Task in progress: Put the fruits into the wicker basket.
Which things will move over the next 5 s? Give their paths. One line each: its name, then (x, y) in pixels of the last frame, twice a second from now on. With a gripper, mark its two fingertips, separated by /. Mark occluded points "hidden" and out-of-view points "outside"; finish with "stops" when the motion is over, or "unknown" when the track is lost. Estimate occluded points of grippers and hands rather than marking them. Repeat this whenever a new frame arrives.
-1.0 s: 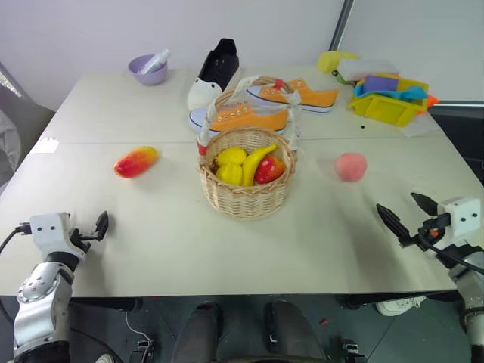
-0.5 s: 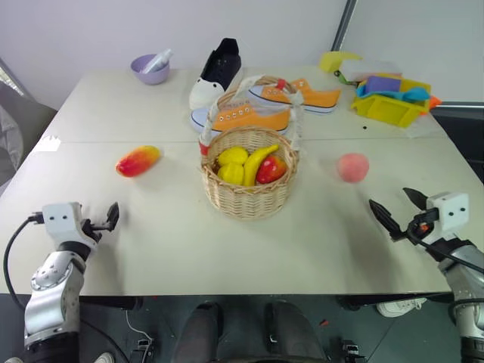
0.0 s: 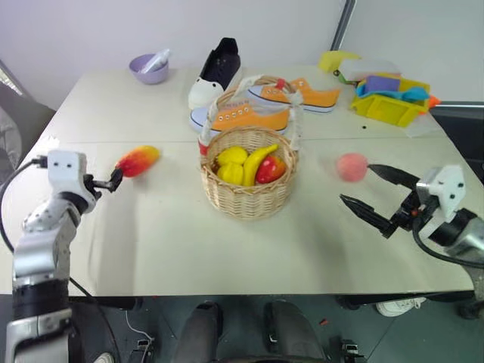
red and yellow mango: (137, 162) (137, 162) (132, 158) (176, 157) (271, 146) (260, 171) stops
pink peach: (352, 166) (352, 166) (352, 166) (352, 166) (352, 166) (352, 165) (355, 161) (333, 162) (256, 157) (238, 165) (238, 165)
left gripper: (120, 169)/(87, 174) (145, 156)/(116, 150) (141, 162)/(121, 152) (185, 169)/(166, 150) (278, 160)/(260, 138) (262, 181)/(246, 145) (250, 197)/(235, 161) (226, 193)/(210, 163) (204, 190)/(188, 161) (209, 186)/(191, 157) (209, 179)/(191, 151)
right gripper: (340, 195)/(368, 166) (289, 200)/(308, 154) (271, 211)/(289, 163) (294, 200)/(313, 160) (304, 191)/(327, 158) (339, 162)/(370, 151) (341, 160)/(366, 152) (325, 164)/(347, 152) (254, 164)/(275, 137) (262, 163)/(288, 132) (279, 132)/(297, 122)

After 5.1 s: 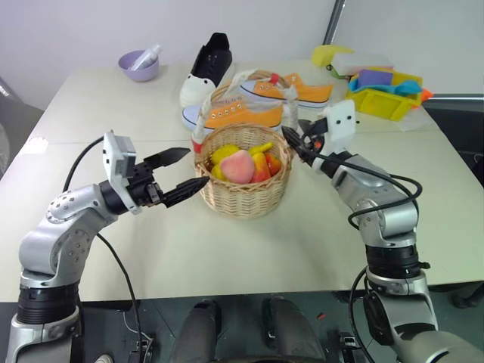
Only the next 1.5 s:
red and yellow mango: (260, 171) (329, 153) (404, 143) (407, 145)
pink peach: (238, 165) (311, 151) (387, 138) (390, 141)
wicker basket: (247, 160) (319, 141) (399, 131) (402, 133)
left gripper: (209, 178)/(191, 150) (212, 177)/(193, 150) (210, 174)/(190, 149) (203, 174)/(181, 150)
right gripper: (282, 126)/(299, 119) (361, 121)/(374, 115) (439, 132)/(457, 123) (439, 136)/(464, 137)

